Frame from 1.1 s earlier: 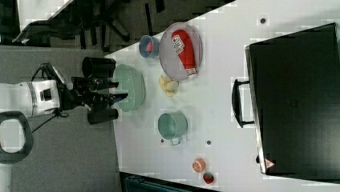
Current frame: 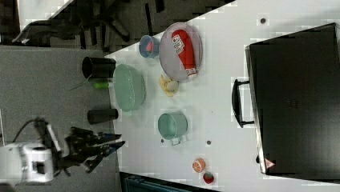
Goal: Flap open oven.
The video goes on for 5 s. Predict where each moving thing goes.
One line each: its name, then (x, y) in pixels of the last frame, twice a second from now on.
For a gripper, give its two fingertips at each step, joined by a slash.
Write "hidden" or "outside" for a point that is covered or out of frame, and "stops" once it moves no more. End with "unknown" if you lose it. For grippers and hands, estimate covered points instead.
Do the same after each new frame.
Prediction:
oven door with black handle: (251, 104) (251, 104) (251, 104) (251, 104) (251, 104) (250, 104) (247, 103) (244, 102) (242, 101) (241, 101) (240, 100)
robot gripper: (125, 143)/(121, 136) (158, 136)/(155, 130) (188, 129)/(185, 124) (212, 122)/(209, 118) (237, 115)/(234, 113) (251, 109)/(248, 108) (245, 106)/(242, 106) (239, 103)/(236, 103) (235, 105)/(233, 104) (233, 107)/(230, 106) (228, 107)/(226, 107)

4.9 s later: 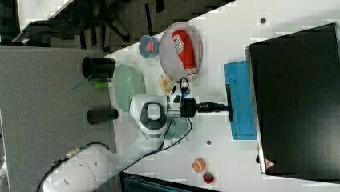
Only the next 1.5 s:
robot gripper: (231, 108)/(228, 108) (219, 104)/(217, 103) (200, 98)/(198, 96) (171, 91)/(168, 87)

